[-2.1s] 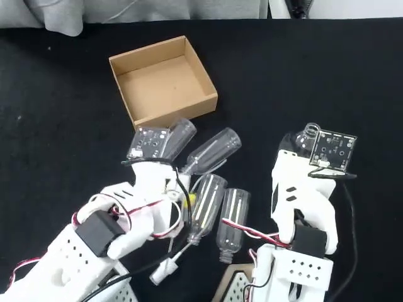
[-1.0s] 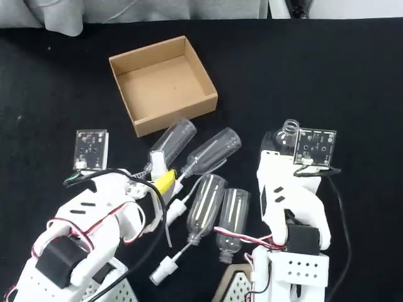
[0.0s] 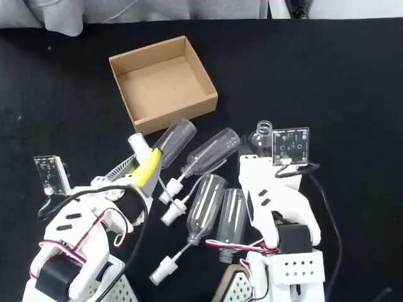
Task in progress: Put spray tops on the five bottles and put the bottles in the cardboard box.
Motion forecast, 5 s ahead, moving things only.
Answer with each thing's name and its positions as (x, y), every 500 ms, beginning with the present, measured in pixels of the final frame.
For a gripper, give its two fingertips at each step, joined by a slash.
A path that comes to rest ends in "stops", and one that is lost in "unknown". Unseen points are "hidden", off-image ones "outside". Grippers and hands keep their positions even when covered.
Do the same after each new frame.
clear plastic bottle: (259, 145) (252, 146) (239, 148) (231, 149) (226, 151) (221, 152) (221, 152) (220, 151) (217, 151) (209, 155) (198, 164)
white spray top: (147, 158) (127, 147) (108, 139) (97, 135) (93, 134) (92, 133) (88, 118) (91, 117) (75, 118) (63, 120) (67, 121)
left gripper: (140, 155)/(157, 149) (122, 144)/(135, 135) (104, 135)/(113, 124) (94, 130)/(100, 119) (91, 129)/(95, 118) (89, 129)/(93, 118) (86, 115)/(90, 103) (89, 113)/(94, 102) (74, 114)/(76, 103) (63, 115)/(61, 104) (66, 117)/(65, 105)
right gripper: (244, 137)/(275, 135) (236, 138)/(267, 135) (224, 143)/(254, 135) (216, 145)/(245, 135) (211, 147)/(240, 135) (207, 151)/(234, 137) (207, 151)/(234, 137) (205, 150)/(233, 135) (200, 149)/(228, 133) (191, 154)/(218, 135) (180, 165)/(205, 141)

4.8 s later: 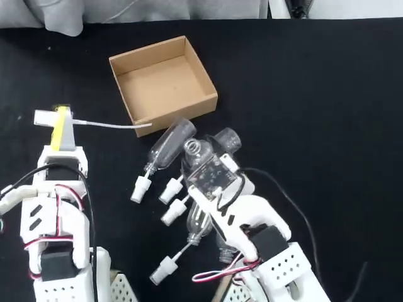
clear plastic bottle: (201, 161) (194, 167) (194, 167) (194, 167) (194, 168) (194, 168) (194, 168) (194, 168) stops
white spray top: (65, 121) (71, 121) (93, 123) (100, 123) (98, 121) (95, 127) (100, 128) (111, 131) (124, 133) (139, 138) (158, 147)
left gripper: (64, 116)/(63, 105) (69, 117)/(69, 106) (91, 120)/(94, 109) (97, 120)/(102, 109) (95, 118)/(101, 106) (93, 123)/(99, 112) (97, 125)/(104, 113) (107, 128)/(115, 117) (119, 130)/(129, 120) (133, 136)/(146, 126) (139, 137)/(164, 126)
right gripper: (183, 161)/(209, 140) (176, 170)/(198, 143) (176, 170)/(198, 143) (176, 170)/(198, 143) (176, 171)/(198, 144) (176, 171)/(197, 143) (176, 171)/(197, 143) (175, 171)/(196, 144) (172, 173)/(192, 146) stops

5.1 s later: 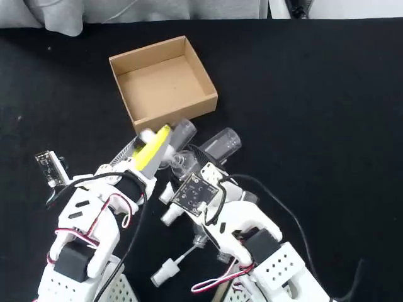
clear plastic bottle: (191, 170) (191, 170) (191, 170) (196, 166) (199, 165) (200, 166) (198, 165) (194, 164) (198, 167) (204, 169) (207, 168)
white spray top: (162, 148) (169, 157) (169, 155) (177, 147) (187, 147) (194, 154) (202, 164) (206, 173) (210, 174) (215, 174) (219, 172)
left gripper: (139, 137)/(168, 125) (141, 135)/(170, 123) (123, 130)/(149, 112) (111, 128)/(132, 107) (119, 132)/(142, 116) (140, 141)/(169, 135) (158, 151)/(193, 153) (145, 148)/(179, 143) (125, 141)/(156, 126) (119, 138)/(149, 119) (118, 135)/(147, 115)
right gripper: (171, 173)/(191, 146) (171, 173)/(191, 146) (171, 172)/(192, 146) (175, 167)/(199, 144) (178, 167)/(203, 144) (180, 171)/(205, 146) (181, 174)/(206, 148) (180, 174)/(204, 149) (184, 174)/(209, 152) (189, 174)/(215, 153) (193, 172)/(219, 153)

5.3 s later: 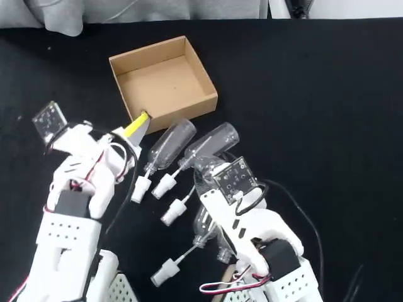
clear plastic bottle: (209, 168) (211, 168) (212, 168) (212, 168) (212, 168) (220, 166) (227, 163) (230, 160) stops
white spray top: (221, 172) (223, 171) (224, 171) (224, 171) (224, 171) (231, 169) (239, 167) (242, 165) stops
cardboard box: (164, 86) (164, 86) (164, 86) (164, 86) (156, 92) (153, 95) (154, 99) (160, 106) (170, 116) (171, 119) (171, 120)
clear plastic bottle: (171, 145) (171, 145) (171, 145) (171, 145) (173, 147) (173, 148) (174, 150) (177, 157) (178, 169) stops
clear plastic bottle: (210, 145) (210, 145) (210, 145) (210, 145) (210, 145) (211, 147) (213, 150) (221, 161) (229, 172) stops
clear plastic bottle: (211, 211) (211, 211) (211, 211) (211, 211) (211, 211) (212, 211) (212, 211) (214, 212) (220, 218) stops
clear plastic bottle: (237, 226) (237, 226) (237, 226) (237, 226) (237, 226) (237, 226) (237, 226) (238, 226) (249, 234) (252, 235) (252, 235)
white spray top: (144, 182) (144, 182) (144, 182) (144, 182) (144, 182) (142, 182) (139, 180) (137, 180) (135, 182) stops
white spray top: (169, 181) (169, 181) (169, 181) (169, 181) (169, 181) (170, 181) (172, 183) (176, 191) (181, 204) stops
white spray top: (180, 205) (180, 205) (180, 205) (180, 205) (180, 205) (180, 205) (180, 205) (181, 206) (187, 219) (189, 222) (189, 222)
left gripper: (117, 133)/(147, 113) (114, 125)/(144, 110) (115, 117)/(146, 108) (117, 115)/(147, 104) (118, 117)/(128, 112) (118, 122)/(126, 118) (119, 126)/(125, 123) (125, 133)/(131, 131) (128, 140)/(136, 139) (125, 143)/(151, 142) (112, 133)/(145, 131)
right gripper: (195, 172)/(222, 153) (197, 171)/(224, 152) (197, 171)/(225, 152) (197, 171)/(225, 152) (197, 171)/(225, 152) (206, 165)/(234, 149) (213, 160)/(242, 146) (216, 158)/(245, 144) stops

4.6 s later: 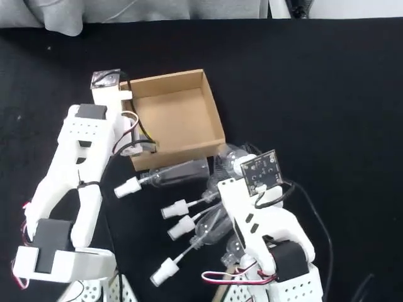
clear plastic bottle: (232, 159) (232, 159) (232, 159) (229, 156) (232, 140) (218, 127) (198, 114) (176, 104) (169, 99) (163, 95) (159, 91)
white spray top: (243, 165) (243, 165) (243, 165) (242, 164) (247, 147) (227, 127) (203, 108) (176, 92) hidden hidden hidden
left gripper: (125, 143)/(155, 143) (109, 130)/(143, 128) (87, 124)/(118, 118) (68, 150)/(83, 147) (77, 165)/(86, 162) (80, 170)/(88, 166) (81, 172)/(89, 168) (73, 171)/(81, 166) stops
right gripper: (217, 157)/(247, 144) (217, 157)/(247, 144) (217, 157)/(247, 144) (215, 154)/(244, 141) (218, 138)/(247, 124) (199, 126)/(230, 112) (178, 114)/(208, 99) (153, 104)/(184, 89) (148, 101)/(178, 86) (144, 98)/(173, 82) (141, 96)/(169, 79)

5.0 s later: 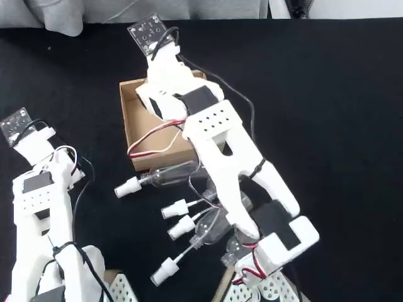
clear plastic bottle: (159, 91) (154, 91) (149, 93) (146, 92) (143, 92) stops
right gripper: (141, 96)/(169, 79) (137, 95)/(166, 79) (132, 98)/(160, 81) (130, 98)/(157, 81) (128, 98)/(155, 81) (126, 98)/(154, 81) (126, 100)/(159, 79) (126, 101)/(164, 77) (131, 113)/(170, 91) (134, 119)/(173, 98) (136, 120)/(175, 98)

